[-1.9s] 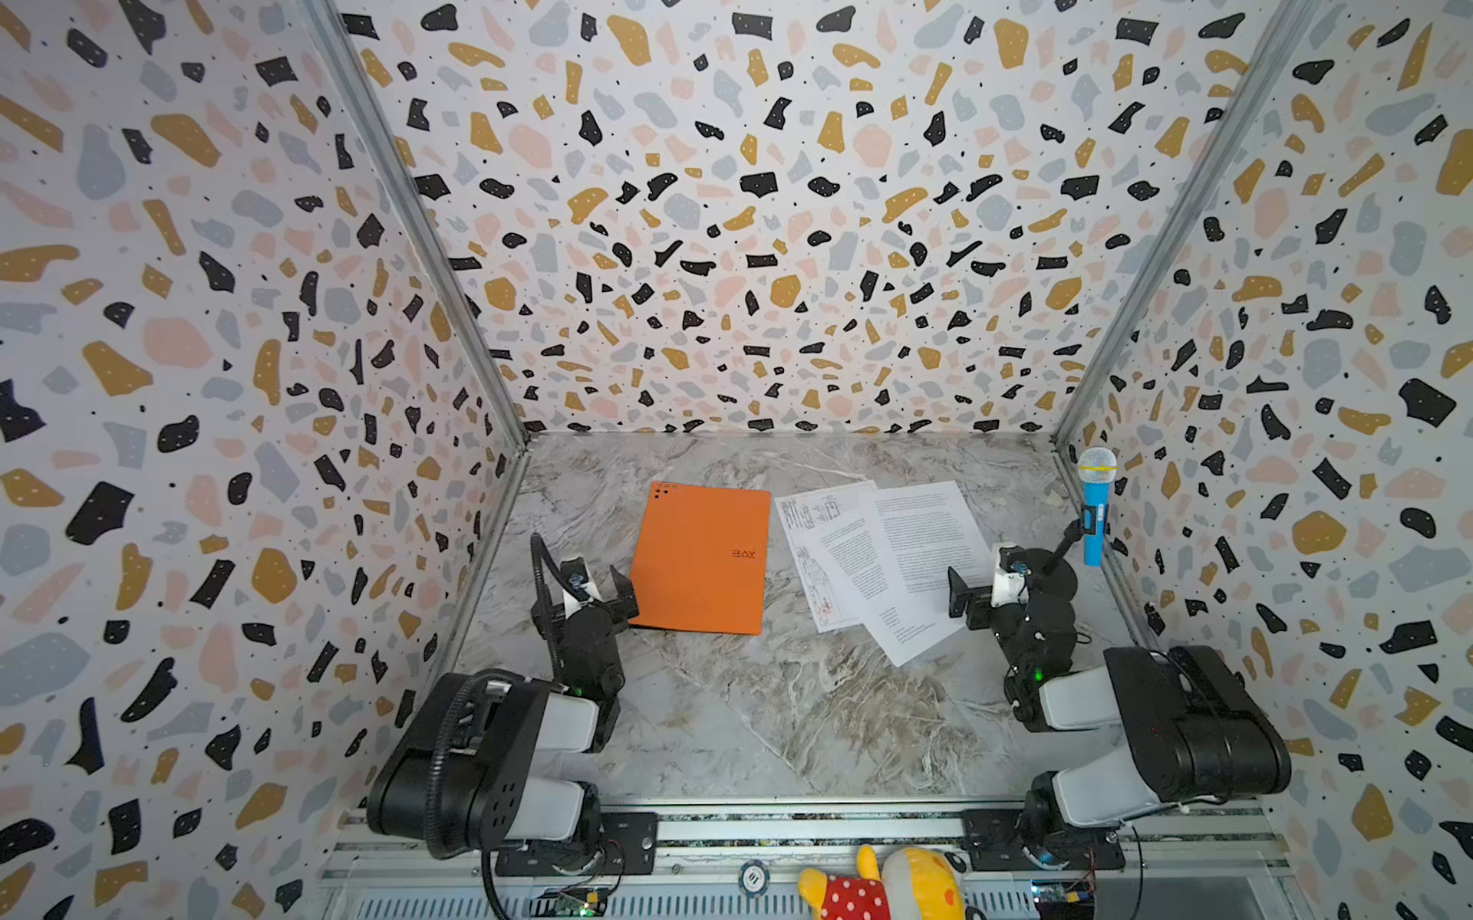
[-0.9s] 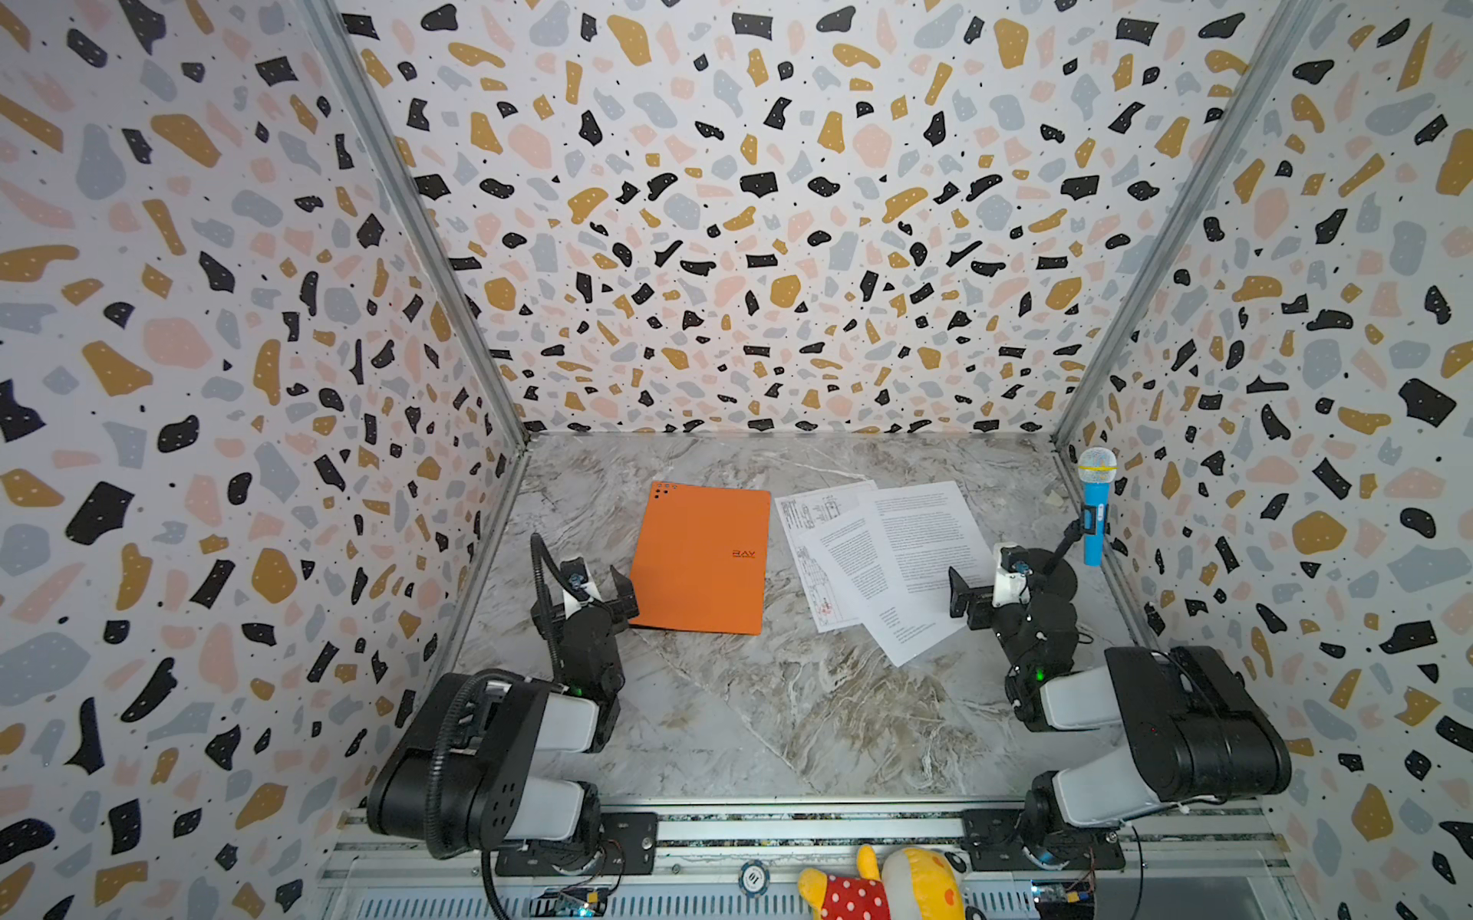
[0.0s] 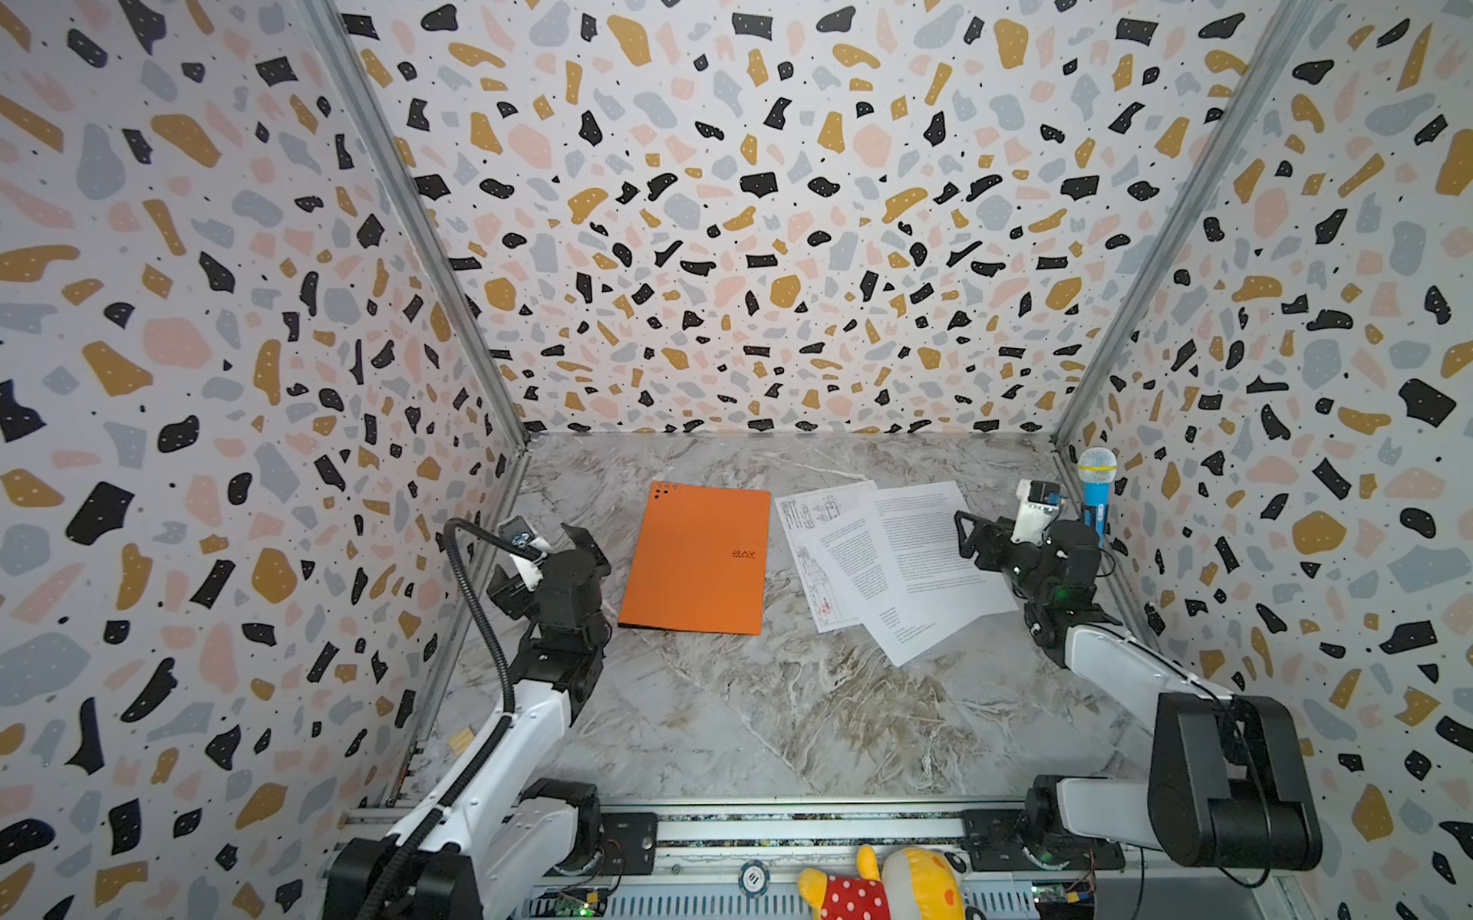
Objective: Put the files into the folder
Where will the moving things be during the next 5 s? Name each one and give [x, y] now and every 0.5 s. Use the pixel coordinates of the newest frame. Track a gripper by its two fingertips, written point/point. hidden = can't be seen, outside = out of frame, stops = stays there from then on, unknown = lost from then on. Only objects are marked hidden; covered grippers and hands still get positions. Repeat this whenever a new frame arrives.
orange folder with black interior: [700, 557] [700, 557] [700, 557] [700, 557] [700, 557] [704, 555] [712, 553] [716, 552] [722, 555] [727, 560] [730, 564]
robot's left gripper: [505, 562]/[563, 525] [542, 582]/[597, 552] [565, 578]/[620, 554] [584, 577]/[636, 556] [610, 595]/[655, 578] [628, 596]/[667, 582] [651, 607]/[685, 595] [646, 601]/[683, 588] [655, 591]/[689, 580] [660, 600]/[694, 589] [663, 610]/[696, 598]
robot's right gripper: [953, 514]/[992, 519] [827, 565]/[849, 570] [771, 562]/[791, 568] [762, 559]/[781, 567] [758, 567]/[778, 576] [756, 570]/[777, 579] [760, 567]/[782, 575] [762, 567]/[783, 575] [766, 570]/[785, 577] [776, 578]/[792, 585] [779, 579]/[791, 586]

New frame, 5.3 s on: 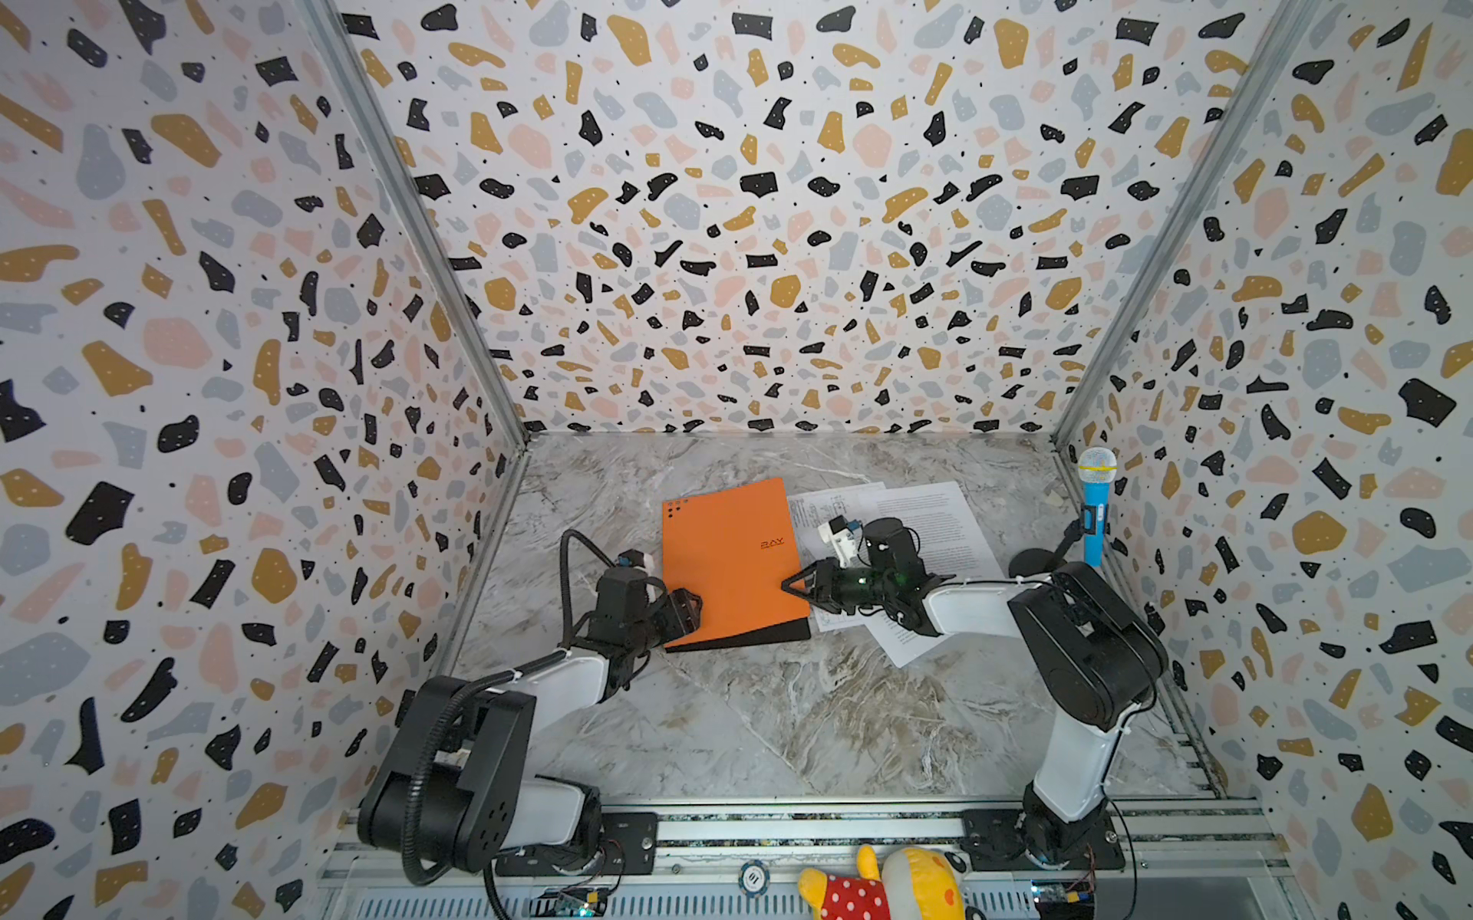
robot's left gripper: [667, 610]/[700, 598] [654, 599]/[697, 585] [667, 619]/[719, 619] [704, 641]/[758, 657] [706, 627]/[757, 642] [703, 617]/[749, 628] [710, 617]/[750, 629] [717, 618]/[734, 623] [729, 616]/[731, 617] [713, 612]/[713, 612] [681, 623]/[681, 623]
robot's right gripper: [781, 586]/[789, 591] [778, 584]/[779, 584] [774, 582]/[774, 582] [773, 579]/[773, 579] [773, 574]/[773, 574] [772, 575]/[772, 575] [771, 572]/[771, 573] [769, 571]/[771, 574] [767, 560]/[774, 571] [780, 547]/[796, 559] [822, 570]/[846, 579]

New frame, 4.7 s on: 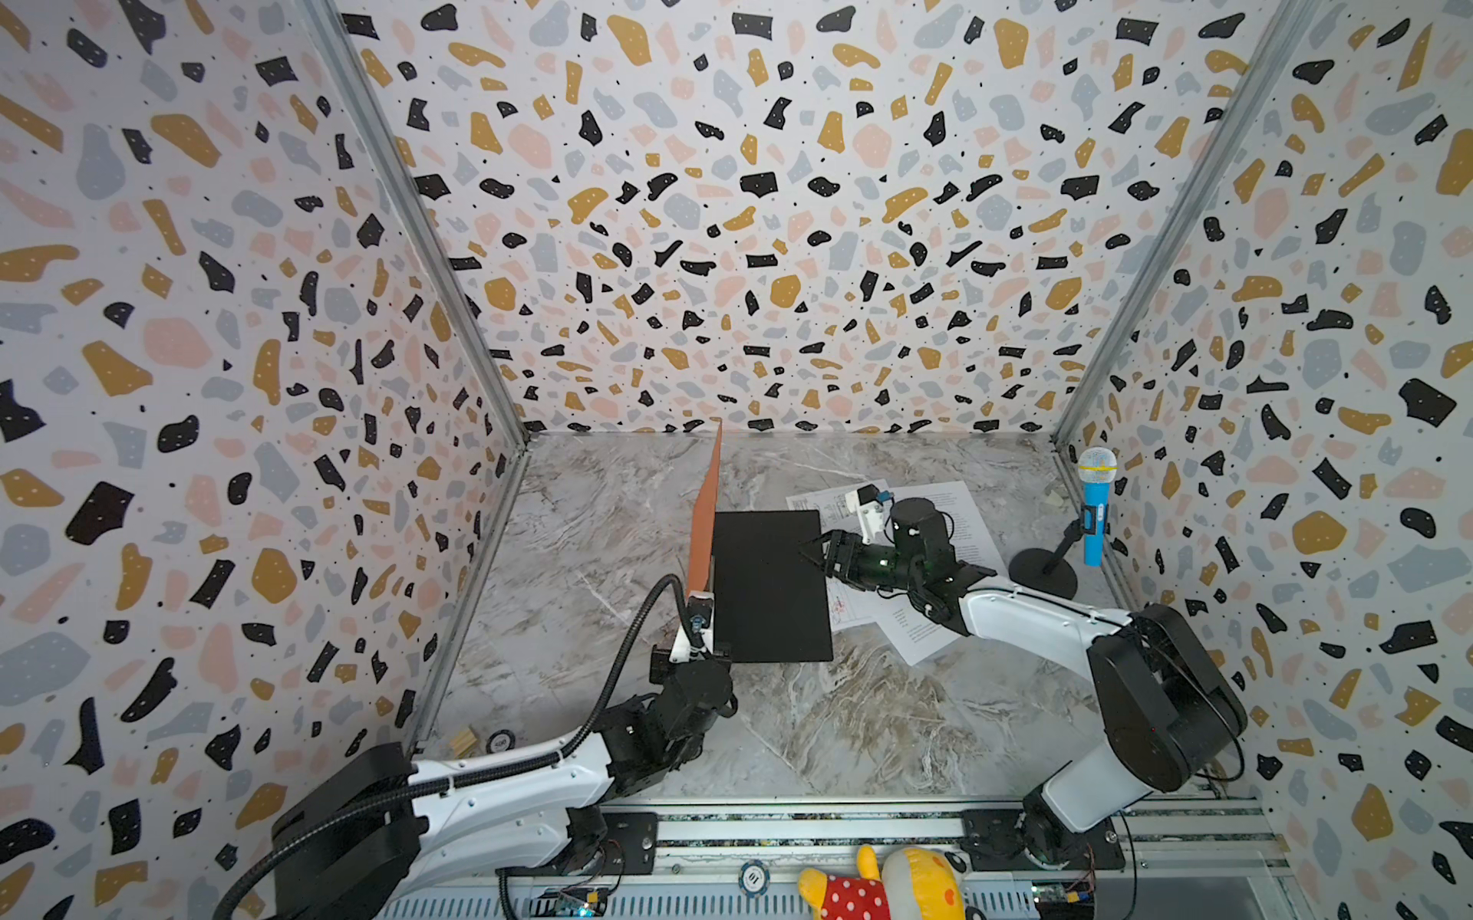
orange folder with black interior: [753, 570] [727, 582] [711, 582] [700, 582] [691, 584] [696, 575] stops
robot's left gripper: [702, 614]/[702, 614] [663, 629]/[664, 628] [639, 625]/[646, 623] [639, 629]/[647, 626] [631, 630]/[658, 617] [643, 623]/[685, 604] [646, 628]/[692, 600] [652, 653]/[693, 618] [646, 629]/[687, 594] [672, 578]/[697, 566] [702, 556]/[710, 554]
robot's right gripper: [795, 550]/[815, 560] [828, 576]/[852, 584] [827, 585]/[851, 593] [826, 581]/[850, 590] [825, 581]/[848, 589] [825, 579]/[849, 588] [827, 578]/[849, 587] [826, 578]/[849, 589] [823, 576]/[844, 587] [792, 578]/[811, 586] [767, 590]/[780, 596]

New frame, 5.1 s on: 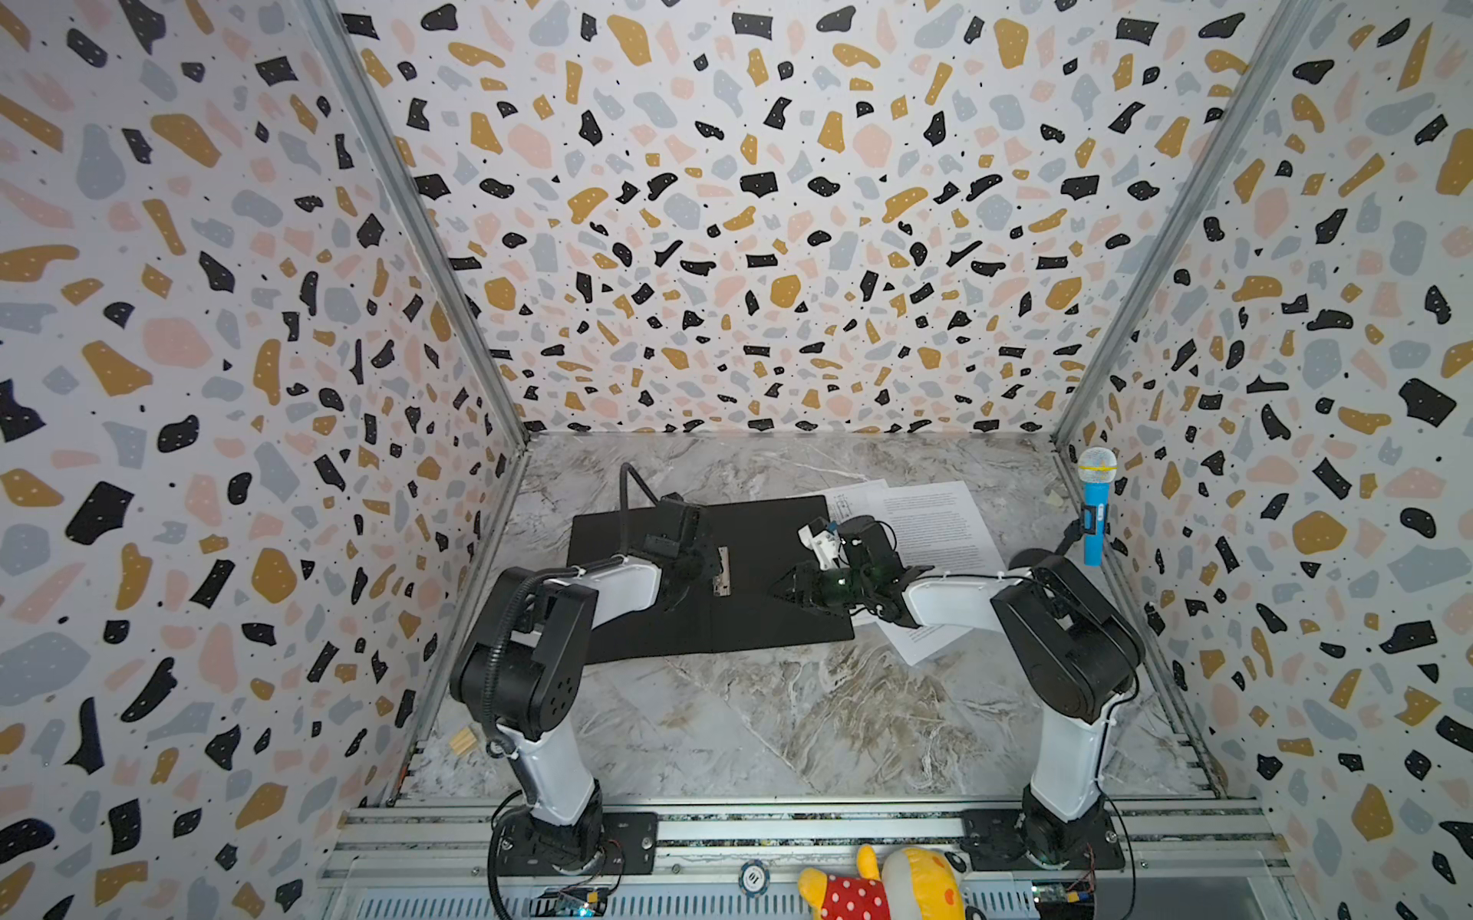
robot's right gripper: [767, 591]/[779, 597] [754, 595]/[761, 598] [750, 596]/[757, 599] [749, 597]/[756, 600] [749, 597]/[756, 601] [748, 598]/[756, 601] [735, 595]/[743, 599] [723, 594]/[728, 597] [720, 592]/[725, 595] stops

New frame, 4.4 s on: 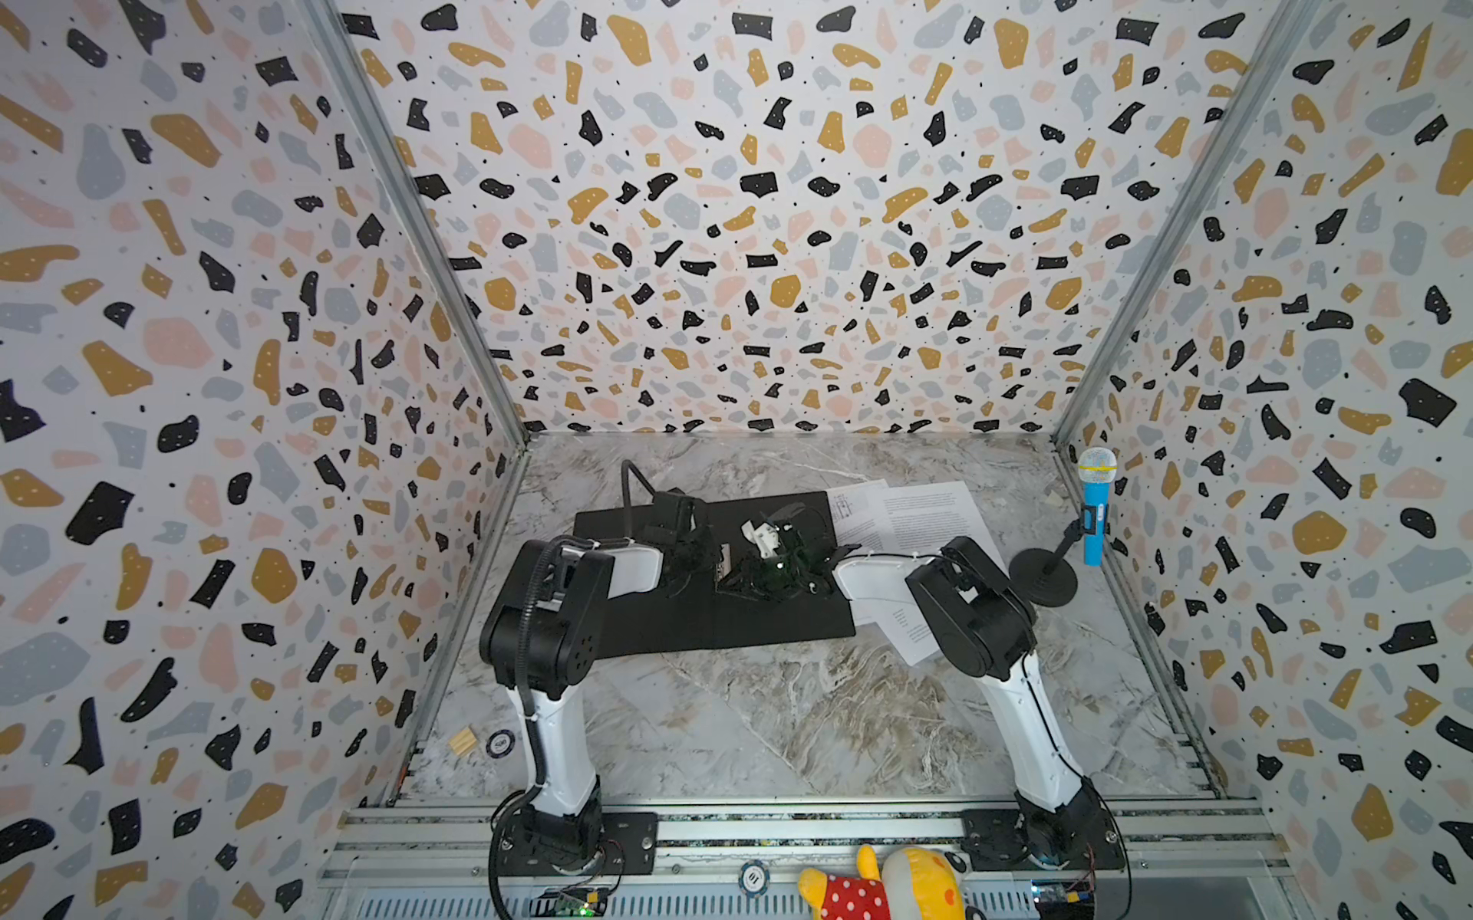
robot's left gripper: [715, 549]/[716, 549] [715, 549]/[715, 549] [715, 549]/[715, 549] [717, 547]/[717, 547] [720, 547]/[720, 547] [723, 546]/[723, 546] [723, 547]/[723, 547] [726, 544]/[731, 543] [720, 521]/[741, 514] [706, 558]/[740, 538] [735, 560]/[765, 535]
robot's right gripper: [719, 584]/[724, 587] [719, 584]/[720, 585] [722, 584]/[722, 584] [725, 583]/[726, 583] [729, 581]/[729, 581] [730, 580]/[730, 580] [743, 556]/[759, 563] [789, 576]/[809, 582] stops

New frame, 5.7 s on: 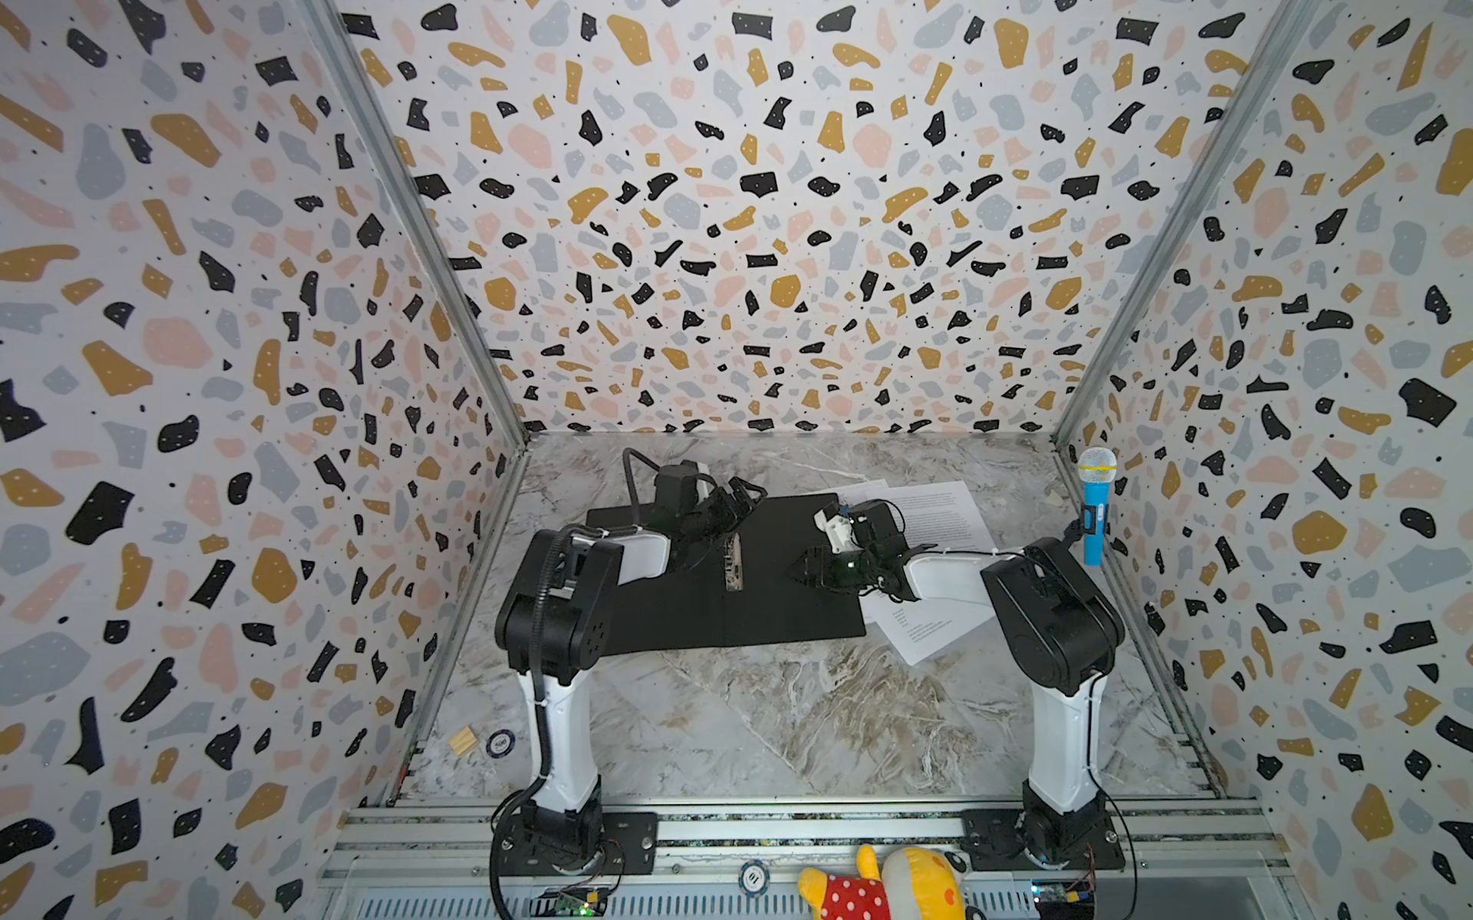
robot's left gripper: [737, 520]/[764, 494] [731, 503]/[761, 479] [813, 515]/[853, 504] [853, 545]/[892, 535] [868, 549]/[907, 540] [875, 560]/[915, 552] [879, 562]/[918, 554] [886, 568]/[926, 562] stops
robot's right gripper: [786, 573]/[805, 578] [808, 568]/[830, 574] [903, 537]/[935, 548] [924, 568]/[957, 582] [922, 582]/[953, 595] [933, 583]/[965, 598] [970, 571]/[1004, 591] [983, 577]/[1019, 598] [975, 576]/[1010, 595] [965, 580]/[996, 599] [953, 578]/[979, 599]

